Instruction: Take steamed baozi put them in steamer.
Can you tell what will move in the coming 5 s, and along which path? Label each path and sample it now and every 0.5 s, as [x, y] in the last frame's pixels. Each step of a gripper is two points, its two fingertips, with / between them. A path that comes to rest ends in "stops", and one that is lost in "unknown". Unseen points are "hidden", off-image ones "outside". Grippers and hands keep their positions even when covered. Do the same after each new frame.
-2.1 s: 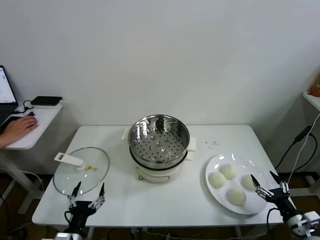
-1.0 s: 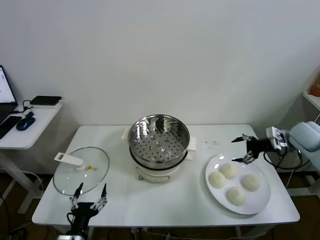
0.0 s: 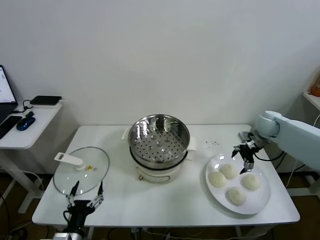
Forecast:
white baozi: [229, 172] [229, 172] [228, 171] [228, 171] [229, 168] [226, 149] [211, 123] [194, 116] [179, 121] [164, 127] [162, 130]
robot's right gripper: [233, 157]/[240, 173] [229, 160]/[236, 177] [226, 162]/[233, 178] [226, 164]/[231, 177] [226, 161]/[232, 175] [220, 143]/[230, 155] [205, 114]/[219, 123] [175, 110]/[190, 116] [160, 117]/[175, 121] [157, 124]/[172, 128] [155, 126]/[169, 130]

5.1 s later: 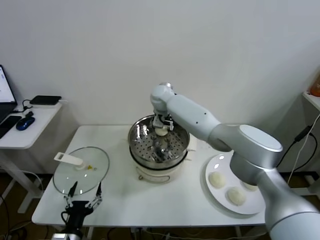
white baozi: [217, 179] [217, 179] [217, 179] [217, 179] [217, 179] [217, 179] [217, 179] [217, 179] [217, 179] [217, 178] [217, 168]
robot's right gripper: [155, 127]/[169, 130] [154, 126]/[171, 130] [158, 117]/[175, 122] [186, 112]/[200, 126] [216, 138]/[224, 155] [220, 163]/[226, 181] [218, 168]/[224, 185] [215, 169]/[220, 186] [215, 171]/[220, 187] [215, 172]/[219, 185] [217, 162]/[221, 175]

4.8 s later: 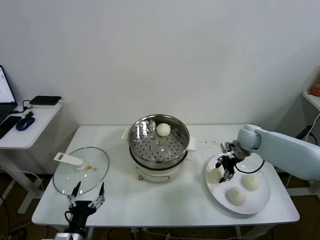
white baozi: [217, 175] [212, 154] [193, 133] [165, 128] [151, 133] [147, 136] [143, 140] stops
robot's right gripper: [216, 168]/[220, 181] [213, 147]/[217, 160] [192, 124]/[196, 137] [162, 121]/[165, 134] [148, 128]/[151, 141] [144, 132]/[146, 145] [143, 133]/[145, 146] [143, 132]/[146, 147] [153, 125]/[156, 141] [183, 123]/[189, 139] [218, 148]/[227, 166]

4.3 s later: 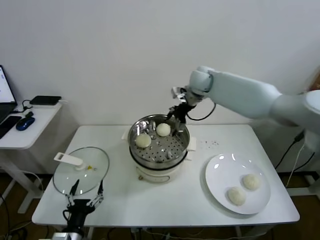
white baozi: [237, 196] [237, 196] [237, 196] [237, 196] [237, 196] [237, 196] [236, 196] [236, 191] [222, 177] [199, 158] [176, 139]
robot's right gripper: [169, 120]/[174, 136] [205, 136]/[213, 154] [229, 163]/[238, 182] [235, 181]/[244, 199] [234, 186]/[243, 205] [232, 185]/[241, 203] [232, 187]/[240, 203] [233, 186]/[239, 200] [225, 167]/[235, 180] [203, 134]/[219, 143] [169, 125]/[185, 130]

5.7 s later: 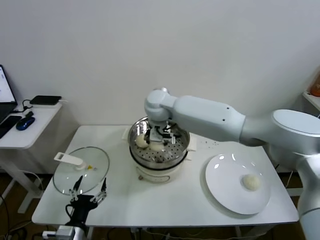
white baozi: [157, 144] [156, 151] [154, 154] stops
robot's left gripper: [82, 173]/[105, 175] [84, 173]/[107, 175] [82, 172]/[105, 173] [83, 172]/[106, 174] [84, 172]/[106, 174] [85, 171]/[107, 173] [87, 169]/[109, 170] [89, 170]/[112, 172] stops
robot's right gripper: [149, 142]/[165, 145] [148, 150]/[164, 152] [146, 154]/[161, 156] [144, 155]/[162, 157] [145, 151]/[165, 154] [152, 135]/[171, 142] [196, 123]/[207, 139] [238, 146]/[243, 163] [254, 166]/[259, 183] [251, 172]/[257, 189] [249, 174]/[255, 191]

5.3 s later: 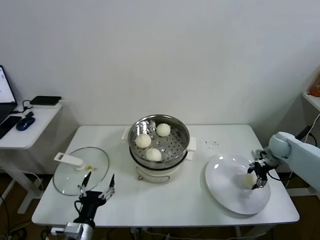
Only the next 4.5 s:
white baozi: [250, 181] [247, 172] [229, 143] [205, 127] [191, 130] [181, 136] [173, 143] stops
robot's left gripper: [91, 169]/[113, 171] [91, 169]/[114, 171] [93, 167]/[116, 169] [96, 164]/[119, 167] [93, 163]/[117, 166] [94, 165]/[117, 168] stops
robot's right gripper: [249, 174]/[253, 188] [247, 169]/[252, 183] [230, 139]/[233, 153] [206, 119]/[208, 133] [182, 121]/[184, 135] [174, 132]/[176, 146] [174, 136]/[175, 149] [174, 137]/[175, 150] [173, 136]/[175, 150] [173, 131]/[176, 146]

